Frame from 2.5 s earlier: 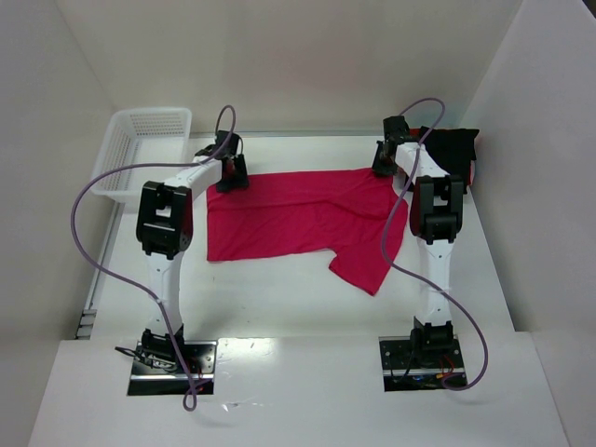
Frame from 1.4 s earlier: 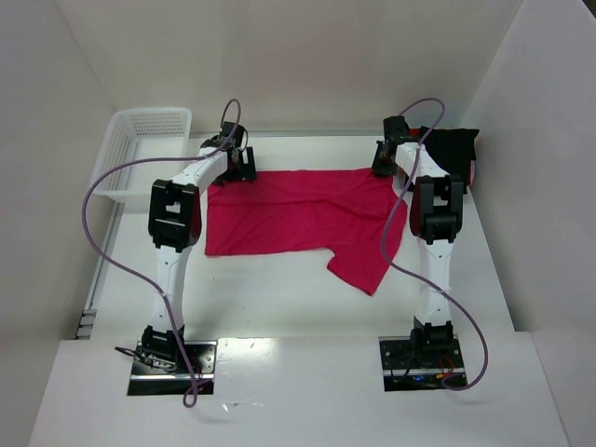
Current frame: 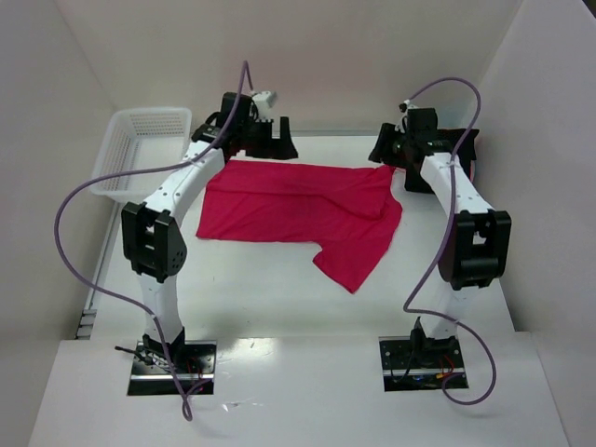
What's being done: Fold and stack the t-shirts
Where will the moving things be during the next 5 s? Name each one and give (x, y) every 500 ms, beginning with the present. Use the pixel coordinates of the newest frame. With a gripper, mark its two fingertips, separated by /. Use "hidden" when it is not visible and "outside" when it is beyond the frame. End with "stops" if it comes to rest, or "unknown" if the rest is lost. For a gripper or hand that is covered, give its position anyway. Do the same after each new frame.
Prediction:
robot's left gripper: (274, 155)/(298, 156) (320, 215)/(338, 214) (338, 210)/(354, 205) (339, 210)/(355, 204) (339, 209)/(355, 204) (337, 208)/(353, 202) (336, 207)/(352, 201) (334, 207)/(350, 201) (335, 205)/(352, 198) stops
robot's right gripper: (369, 158)/(382, 162) (368, 191)/(377, 193) (370, 205)/(384, 208) (370, 212)/(387, 216) (369, 214)/(384, 217) (369, 211)/(381, 214) (372, 212)/(378, 213) (378, 203)/(378, 204) (380, 198)/(380, 198) (377, 196)/(377, 197) (376, 190)/(376, 191)

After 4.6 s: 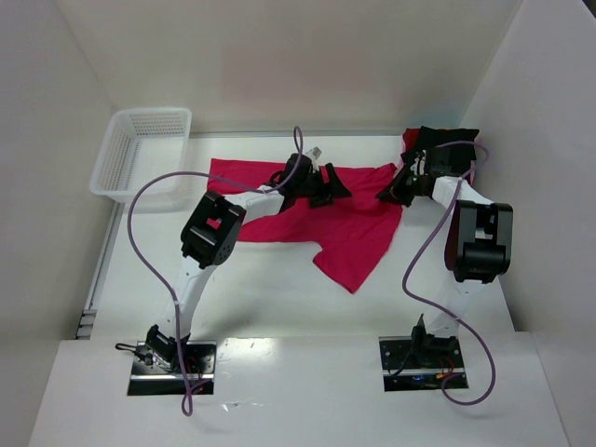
robot's left gripper: (334, 202)/(351, 195) (339, 204)/(354, 197) (306, 189)/(323, 182) (273, 164)/(298, 161) (256, 177)/(281, 176) (252, 184)/(278, 183) stops
robot's right gripper: (377, 196)/(377, 197) (376, 190)/(376, 191) (382, 185)/(392, 193) (348, 198)/(359, 202) (350, 212)/(364, 216) (351, 207)/(369, 210) (360, 208)/(362, 208) (363, 193)/(363, 193) (358, 198)/(379, 203) (340, 208)/(361, 211) (347, 211)/(368, 215)

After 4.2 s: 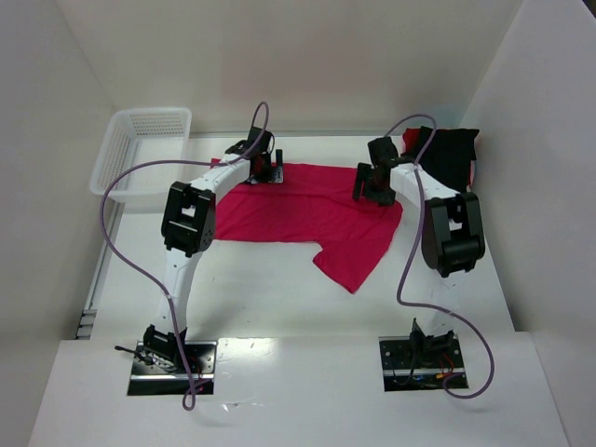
robot's right gripper: (356, 200)/(377, 205) (342, 208)/(363, 212) (347, 212)/(367, 215) (348, 203)/(367, 206) (349, 198)/(365, 201) (355, 194)/(356, 194) (353, 191)/(353, 191) (351, 215)/(351, 215) (347, 217)/(366, 222) (359, 225)/(371, 227) (368, 220)/(375, 221)

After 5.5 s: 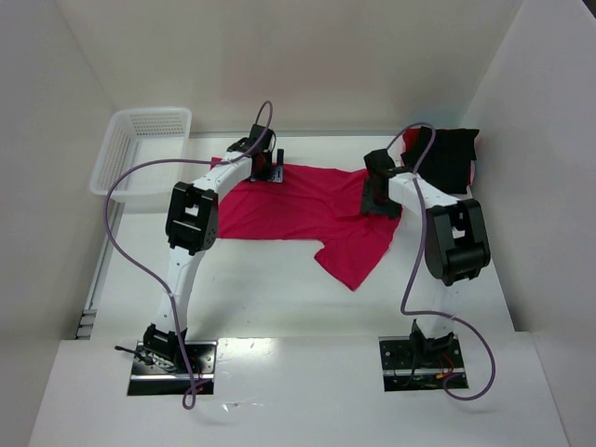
robot's left gripper: (252, 181)/(277, 182) (252, 181)/(277, 182) (252, 181)/(277, 182) (251, 180)/(276, 182) (247, 177)/(272, 177) (243, 161)/(268, 160) (239, 168)/(263, 166) (238, 172)/(263, 172) stops
robot's right gripper: (370, 215)/(390, 218) (379, 164)/(394, 169) (373, 182)/(382, 185) (378, 179)/(387, 182) (379, 178)/(396, 183) (368, 161)/(384, 165) (362, 176)/(381, 179) (357, 175)/(382, 178) (355, 173)/(380, 175) (351, 164)/(377, 166) (347, 154)/(373, 156)

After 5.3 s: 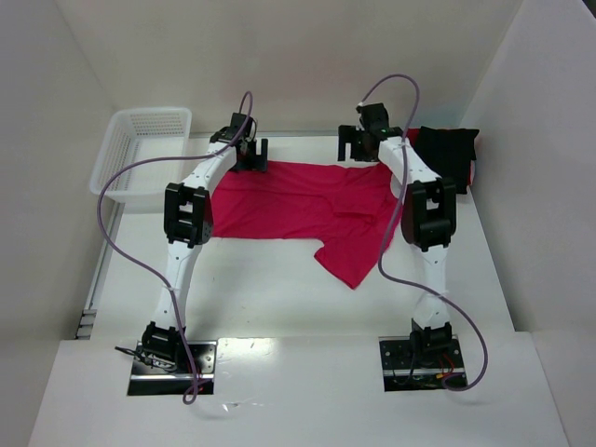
robot's left gripper: (239, 172)/(263, 172) (239, 172)/(263, 172) (238, 172)/(263, 172) (239, 172)/(263, 172) (238, 172)/(263, 172) (238, 172)/(263, 172) (237, 171)/(262, 171) (231, 164)/(256, 163) (219, 164)/(246, 162) (212, 211)/(240, 207) (196, 225)/(224, 216)
robot's right gripper: (339, 160)/(364, 160) (342, 180)/(367, 180) (349, 183)/(374, 185) (353, 164)/(379, 167) (355, 179)/(381, 181) (354, 172)/(379, 175) (351, 163)/(376, 165) (348, 155)/(372, 157) (358, 138)/(386, 143) (366, 208)/(394, 215) (365, 221)/(393, 229)

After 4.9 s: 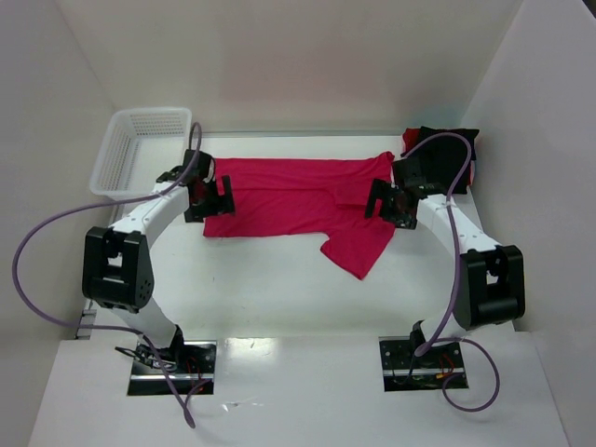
crimson t-shirt: (310, 205) (310, 205) (310, 205) (310, 205) (310, 205) (310, 205) (310, 205) (310, 205) (310, 203) (306, 197) (304, 187)
robot's left gripper: (204, 220)/(232, 214) (196, 228)/(223, 218) (198, 229)/(222, 220) (193, 232)/(215, 223) (200, 234)/(211, 230) (206, 232)/(206, 232) (206, 232)/(206, 232) (206, 232)/(206, 232) (206, 230)/(206, 230) (206, 205)/(206, 205) (210, 179)/(210, 179)
robot's right gripper: (366, 217)/(394, 225) (365, 233)/(392, 242) (366, 244)/(392, 252) (364, 247)/(389, 255) (363, 248)/(388, 255) (364, 247)/(388, 254) (367, 251)/(381, 256) (372, 254)/(373, 254) (372, 244)/(372, 244) (372, 207)/(372, 207) (373, 183)/(373, 183)

